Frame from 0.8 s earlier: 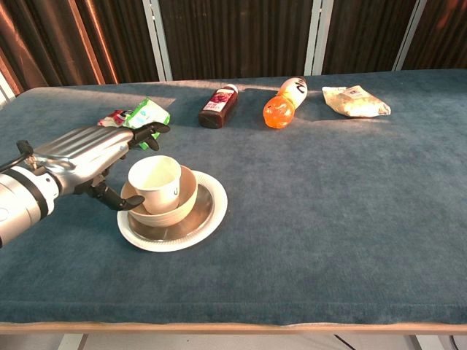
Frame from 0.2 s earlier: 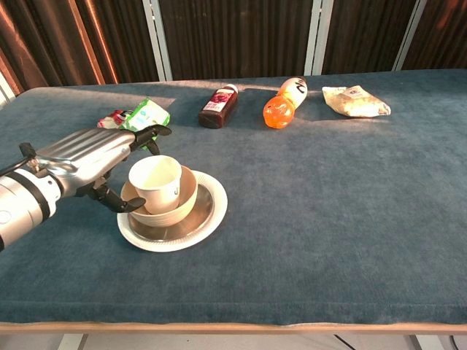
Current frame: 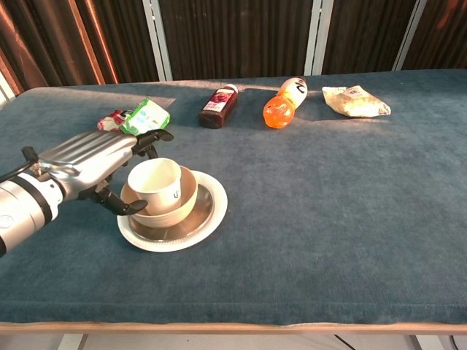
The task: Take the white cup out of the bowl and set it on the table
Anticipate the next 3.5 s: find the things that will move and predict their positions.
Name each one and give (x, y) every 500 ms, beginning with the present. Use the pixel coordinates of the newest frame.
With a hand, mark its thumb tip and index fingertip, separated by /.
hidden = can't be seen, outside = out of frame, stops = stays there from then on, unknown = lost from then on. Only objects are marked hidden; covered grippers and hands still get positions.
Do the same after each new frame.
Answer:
white paper cup: (156, 187) (128, 173) (81, 170) (19, 189) (14, 213) (12, 217) stops
robot hand: (147, 203)/(174, 138) (120, 184)/(143, 129) (71, 176)/(92, 129) (2, 195)/(24, 150) (0, 220)/(20, 177) (0, 226)/(20, 187) outside outside

